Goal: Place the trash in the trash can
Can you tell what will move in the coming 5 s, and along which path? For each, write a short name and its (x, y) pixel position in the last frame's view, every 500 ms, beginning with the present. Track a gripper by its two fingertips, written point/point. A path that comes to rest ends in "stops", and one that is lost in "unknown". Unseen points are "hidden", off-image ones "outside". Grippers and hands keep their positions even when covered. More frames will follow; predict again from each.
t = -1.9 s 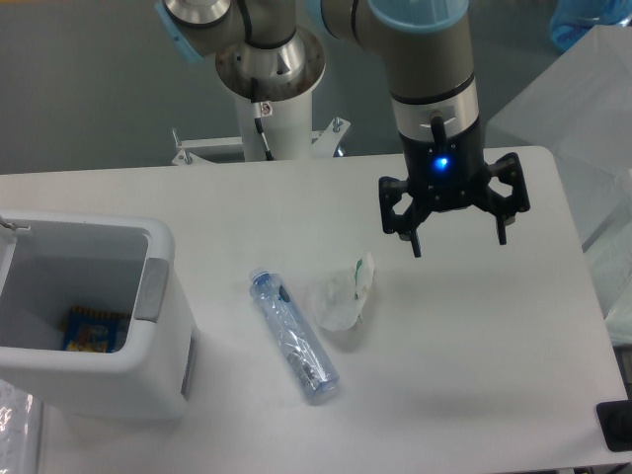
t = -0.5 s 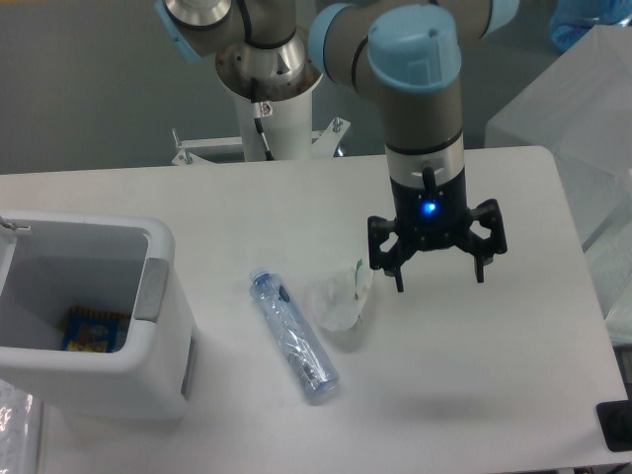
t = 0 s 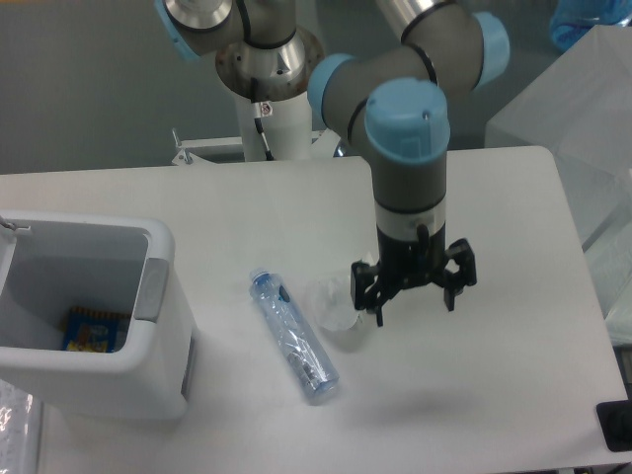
gripper: (446, 305)/(381, 319) (407, 345)/(351, 363) (376, 375)/(323, 394) (363, 379)/(310, 401) (349, 376)/(298, 397) (346, 377)/(296, 397) (345, 377)/(297, 397) (342, 378)/(296, 397) (343, 378)/(298, 397) (338, 380)/(298, 396) (335, 382)/(299, 396)

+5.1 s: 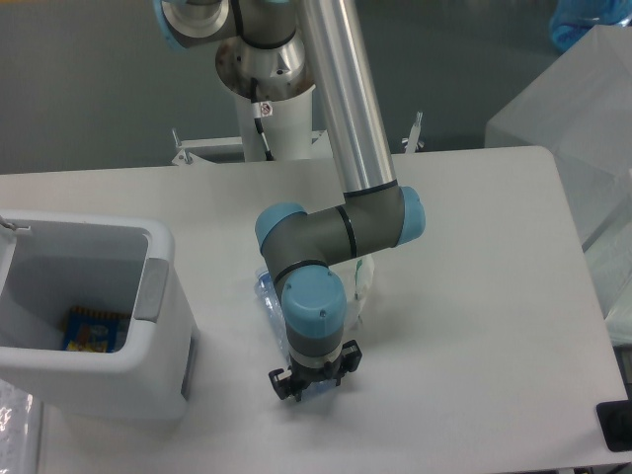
clear plastic bottle: (293, 336) (295, 339) (297, 343) (308, 361) (315, 370) (322, 374) (340, 376) (353, 354) (326, 306) (234, 269) (132, 254)
gripper: (335, 382)/(299, 396) (335, 382)/(299, 396) (335, 384)/(300, 397) (348, 398)/(309, 413) (355, 405)/(316, 421) (356, 406)/(318, 421) (387, 417)/(344, 434) (406, 386)/(358, 404) (386, 331)/(324, 344) (271, 289)/(197, 293) (128, 275)/(46, 269)

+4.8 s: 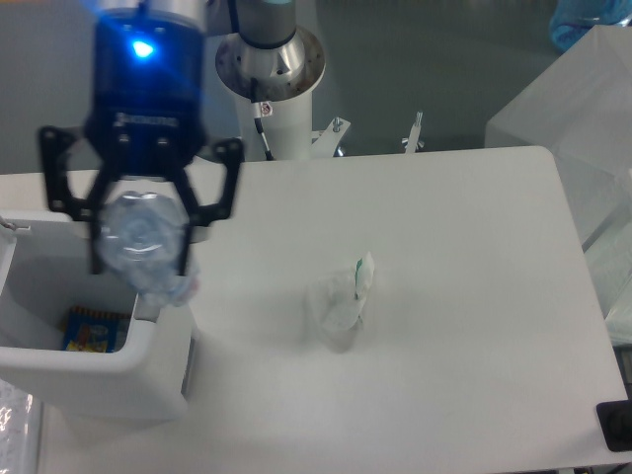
clear plastic bottle: (150, 251) (96, 261) (57, 272) (69, 290) (81, 307) (115, 318) stops
gripper: (180, 272)/(99, 269) (74, 291)/outside (77, 306)/(8, 297) (95, 333)/(30, 326) (101, 338)/(40, 331) (106, 336)/(39, 328) (184, 326)/(98, 322) (392, 309)/(322, 324) (444, 276)/(385, 284) (417, 279)/(364, 283) (406, 279)/(355, 282)

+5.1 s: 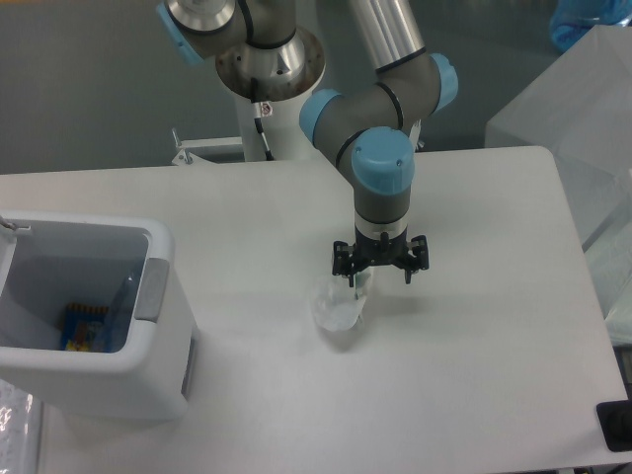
white plastic wrapper: (344, 297) (348, 300) (351, 307) (366, 329) (375, 361) (333, 356) (210, 318) (109, 280) (63, 268) (51, 280) (60, 305)
gripper: (406, 279)/(354, 283) (388, 285)/(365, 287) (382, 288)/(376, 288) (398, 303)/(392, 303) (430, 338)/(422, 339) (384, 322)/(373, 324) (274, 285)/(262, 284) (155, 262)/(144, 259) (83, 250)/(72, 246) (100, 267)/(66, 254) (125, 264)/(51, 236)

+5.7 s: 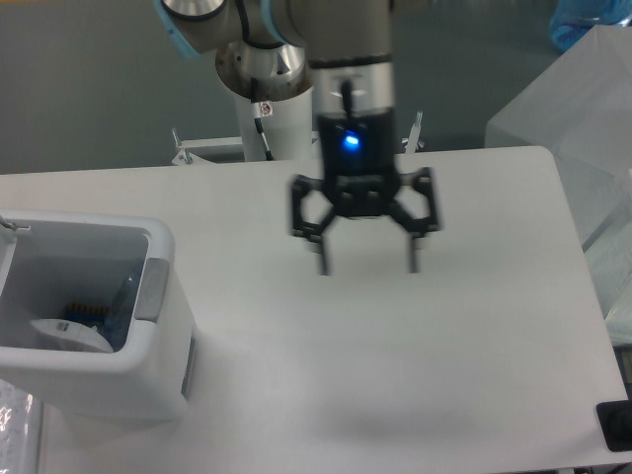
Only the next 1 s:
gripper: (405, 270)/(323, 270) (504, 258)/(428, 258) (526, 224)/(452, 219)

